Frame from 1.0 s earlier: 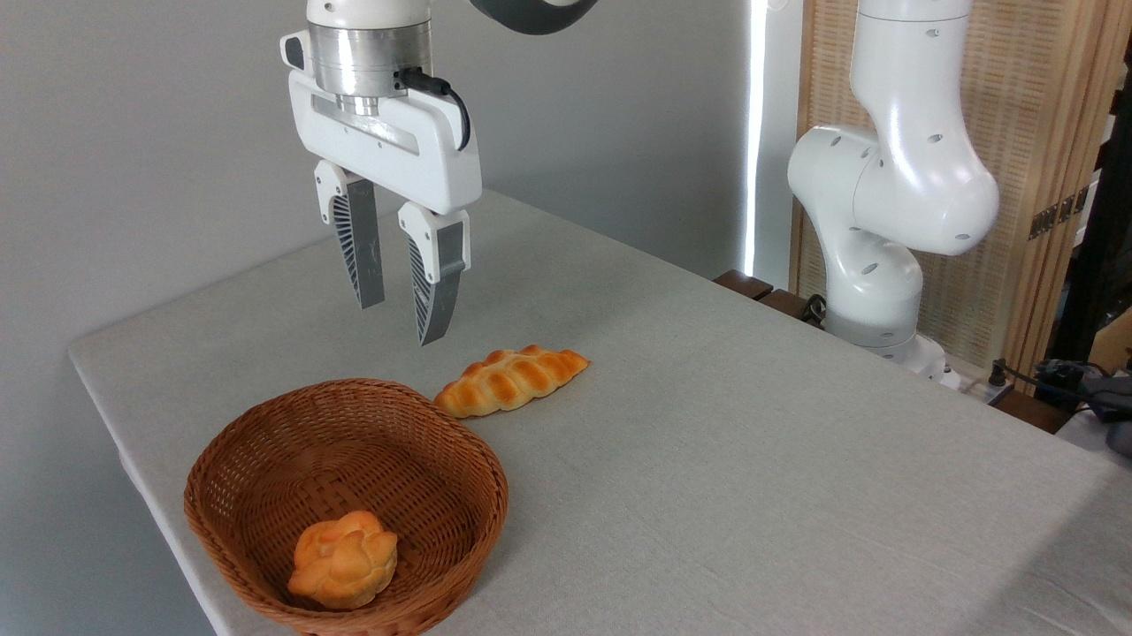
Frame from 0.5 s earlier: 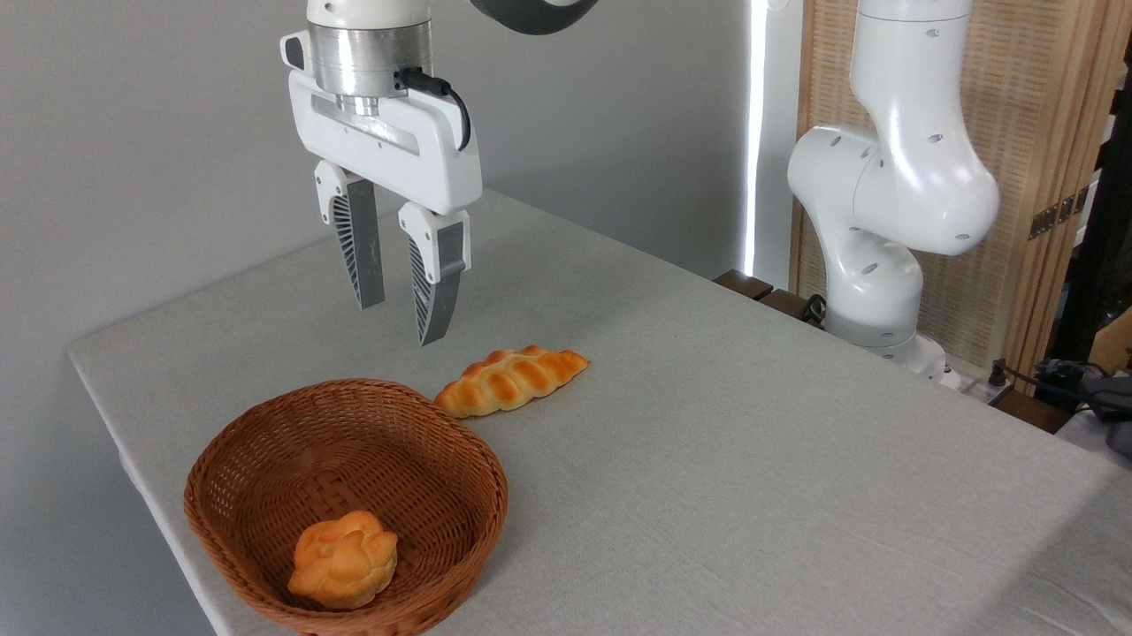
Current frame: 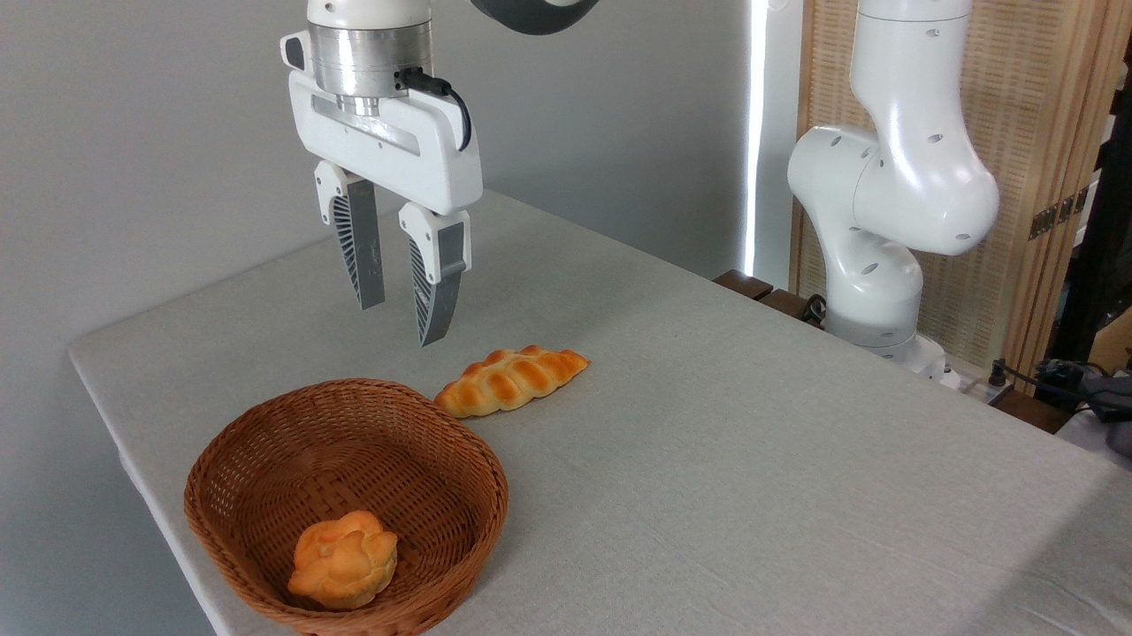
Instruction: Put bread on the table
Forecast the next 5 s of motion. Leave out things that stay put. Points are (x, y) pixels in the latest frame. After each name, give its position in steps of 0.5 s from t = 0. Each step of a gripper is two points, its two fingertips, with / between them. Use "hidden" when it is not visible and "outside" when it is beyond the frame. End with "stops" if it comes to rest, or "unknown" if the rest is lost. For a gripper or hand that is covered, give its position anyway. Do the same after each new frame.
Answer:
round knotted bread roll: (343, 560) (343, 560) (343, 560) (343, 560) (343, 560) (343, 560) (347, 562) (347, 562) (331, 551) (350, 449) (472, 366)
robot gripper: (371, 306)/(432, 343) (352, 309)/(412, 348) (320, 367)/(384, 412) (304, 443)/(368, 489) (306, 505)/(375, 551) (313, 532)/(380, 572) (324, 535)/(379, 579) (325, 534)/(375, 576) (317, 523)/(350, 555) (334, 422)/(371, 452) (451, 346)/(493, 367)

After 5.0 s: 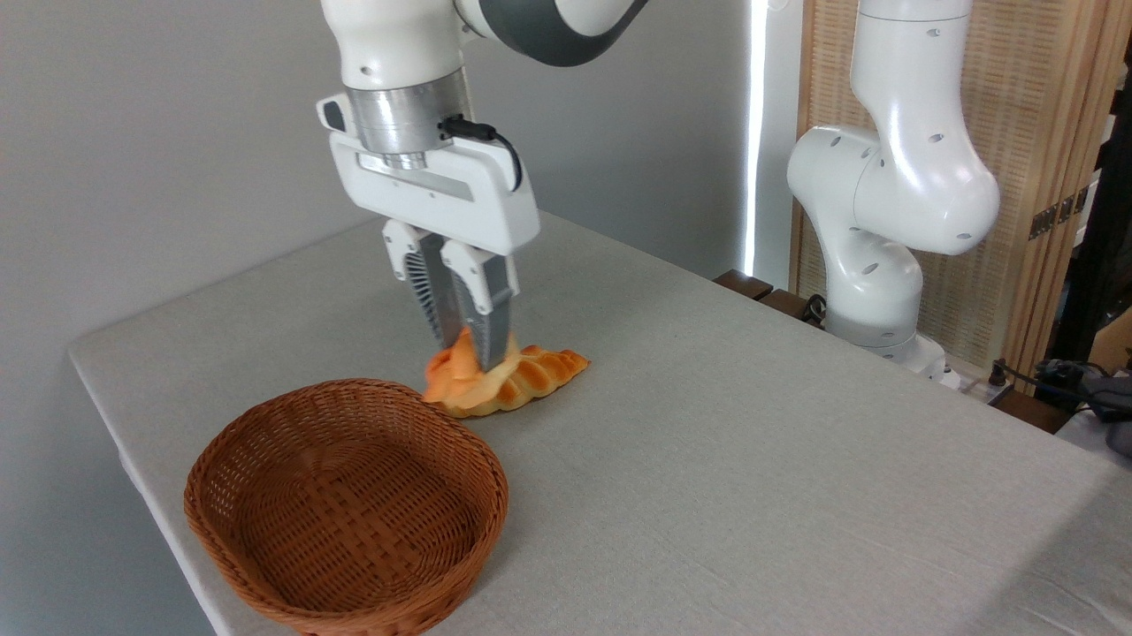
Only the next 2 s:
round knotted bread roll: (472, 366) (557, 366) (545, 380) (548, 420) (548, 420)
robot gripper: (451, 346)/(493, 367) (534, 348)/(577, 369) (508, 335)/(555, 362) (472, 333)/(527, 367) (446, 327)/(501, 364)

